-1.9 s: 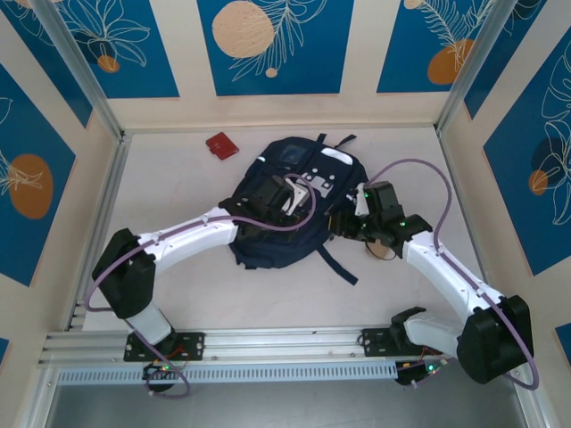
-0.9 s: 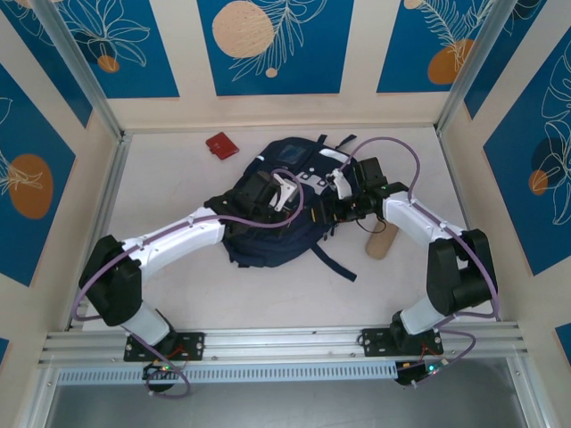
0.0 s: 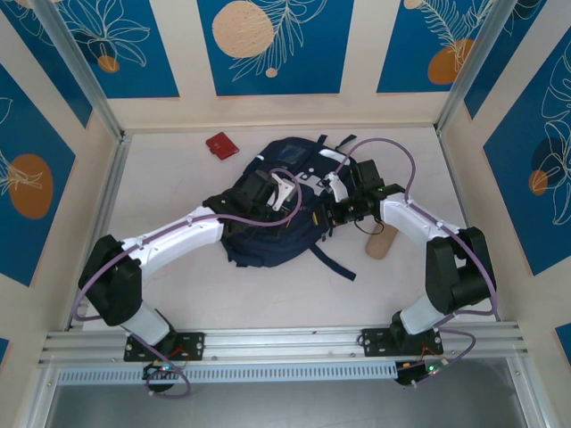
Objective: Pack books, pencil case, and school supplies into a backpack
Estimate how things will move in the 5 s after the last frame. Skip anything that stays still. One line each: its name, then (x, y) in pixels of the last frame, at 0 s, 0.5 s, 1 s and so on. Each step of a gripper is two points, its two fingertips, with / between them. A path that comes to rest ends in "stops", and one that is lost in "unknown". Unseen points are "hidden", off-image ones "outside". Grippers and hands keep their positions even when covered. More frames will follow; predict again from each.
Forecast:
navy backpack: (290, 202) (290, 202) (295, 201) (304, 200) (310, 199) (310, 199) (310, 199) (310, 199) (307, 199) (304, 199) (301, 199)
left gripper: (287, 218)/(284, 221) (287, 218)/(284, 221) (289, 219)/(282, 219) (292, 220)/(279, 217) (297, 225)/(284, 216) (303, 219)/(297, 212) (303, 216)/(300, 213) (305, 215)/(301, 212) (302, 215)/(296, 211) (299, 215)/(291, 210) (295, 216)/(284, 213)
right gripper: (314, 218)/(319, 219) (313, 220)/(317, 221) (320, 220)/(324, 222) (333, 219)/(336, 221) (341, 218)/(344, 220) (342, 215)/(344, 218) (325, 230)/(328, 228) (314, 234)/(322, 230) (313, 223)/(322, 227) (312, 213)/(321, 223) (310, 204)/(320, 218)

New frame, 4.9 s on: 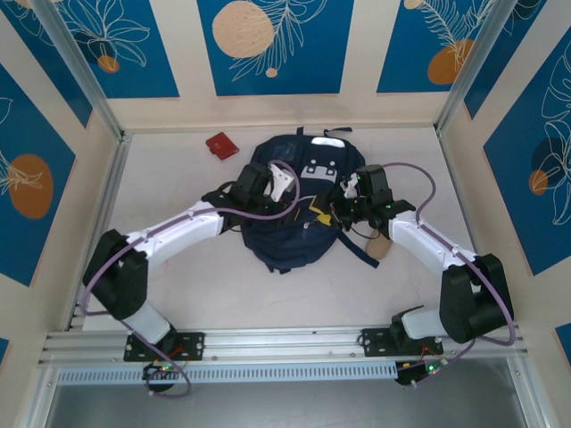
left gripper: (297, 215)/(287, 210) (293, 223)/(283, 221) (297, 228)/(291, 225) (293, 232)/(290, 228) (277, 236)/(275, 231) (264, 236)/(265, 231) (263, 236)/(264, 230) (253, 229)/(255, 224) (252, 218)/(256, 219) (274, 215)/(268, 206) (289, 211)/(279, 197)
right gripper: (311, 204)/(321, 220) (307, 203)/(315, 215) (305, 203)/(312, 214) (306, 205)/(313, 215) (320, 208)/(325, 217) (331, 210)/(340, 227) (314, 218)/(323, 233) (310, 217)/(316, 227) (311, 213)/(317, 222) (311, 208)/(317, 218) (311, 205)/(318, 215)

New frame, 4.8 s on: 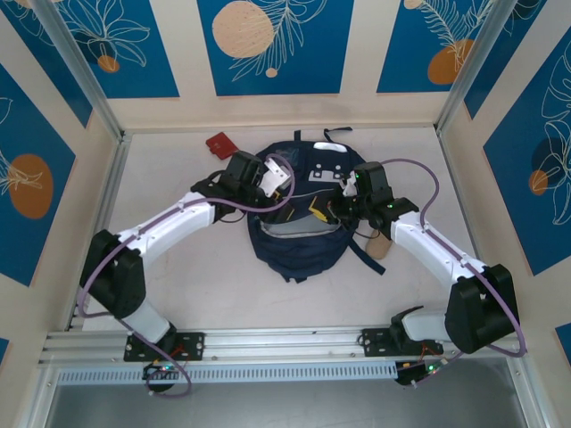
tan pencil case: (383, 236) (383, 236) (383, 236) (383, 236) (382, 233) (370, 225) (339, 214) (316, 208) (315, 212) hidden hidden
left gripper: (291, 214)/(277, 197) (285, 206)/(278, 197) (282, 202)/(277, 197) (282, 202)/(278, 196) (283, 202)/(278, 196) (284, 201)/(279, 195) (286, 199)/(281, 193) (287, 197)/(282, 191) (292, 203)/(284, 195) (285, 215)/(273, 210) (267, 230)/(263, 227)
right gripper: (311, 205)/(318, 215) (326, 209)/(336, 222) (350, 222)/(374, 240) (363, 231)/(397, 253) (363, 229)/(391, 247) (355, 222)/(377, 238) (324, 211)/(346, 232) (304, 205)/(325, 228) (315, 216)/(334, 234) (314, 218)/(333, 234) (304, 213)/(321, 231)

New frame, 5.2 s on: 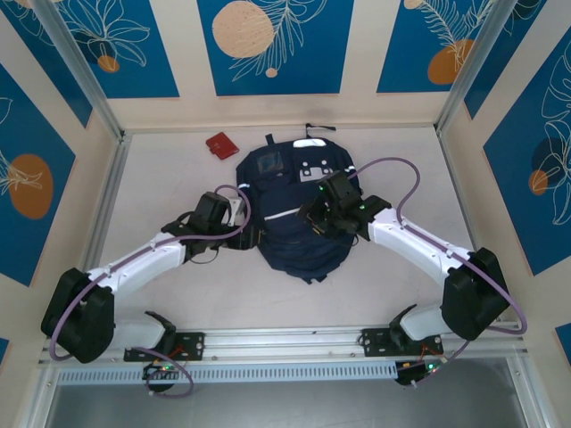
left gripper: (260, 237)/(262, 233) (267, 237)/(267, 231) (279, 238)/(281, 230) (286, 238)/(284, 233) (286, 239)/(283, 235) (283, 240)/(281, 236) (283, 240)/(282, 235) (285, 238)/(284, 234) (290, 242)/(288, 236) (294, 246)/(292, 238) (288, 245)/(285, 236)
right gripper: (301, 212)/(317, 232) (317, 205)/(328, 219) (326, 196)/(331, 208) (327, 197)/(332, 209) (327, 198)/(333, 210) (316, 210)/(325, 225) (308, 216)/(318, 230) (307, 214)/(313, 224) (305, 213)/(312, 223) stops

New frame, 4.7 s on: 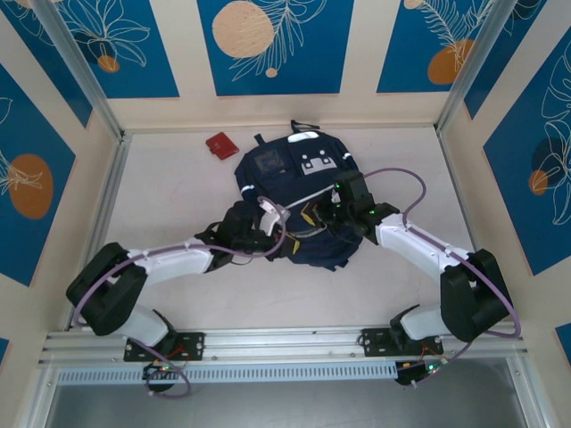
left gripper: (296, 247)/(294, 239) (282, 244)/(279, 235) (287, 237)/(277, 225) (285, 235)/(281, 229) (287, 236)/(286, 231) (298, 236)/(293, 233) (287, 226)/(274, 236) (276, 217)/(254, 238) (277, 218)/(264, 234) (278, 213)/(271, 225) (279, 208)/(271, 220)
right gripper: (303, 210)/(310, 221) (304, 207)/(310, 217) (302, 202)/(309, 212) (301, 199)/(307, 209) (299, 199)/(306, 210) (296, 206)/(304, 216) (292, 223)/(300, 226) (288, 240)/(297, 235) (287, 239)/(294, 234) (288, 238)/(294, 234) (296, 235)/(301, 232)

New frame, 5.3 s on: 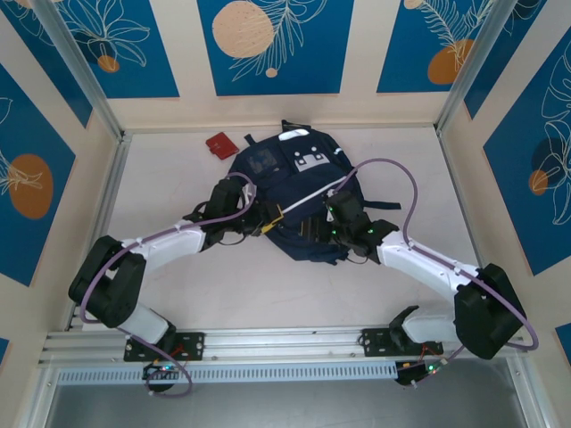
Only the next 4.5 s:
left gripper: (281, 212)/(268, 227) (280, 210)/(268, 225) (278, 207)/(268, 222) (278, 205)/(269, 218) (278, 203)/(271, 213) (276, 199)/(269, 210) (274, 198)/(268, 209) (274, 197)/(267, 208) (273, 196)/(267, 208) (269, 201)/(263, 212)
right gripper: (302, 228)/(308, 227) (303, 229)/(309, 228) (303, 230)/(310, 229) (303, 232)/(309, 230) (303, 234)/(309, 232) (294, 239)/(301, 235) (290, 240)/(296, 237) (290, 240)/(294, 238) (290, 243)/(295, 239) (309, 245)/(313, 241)

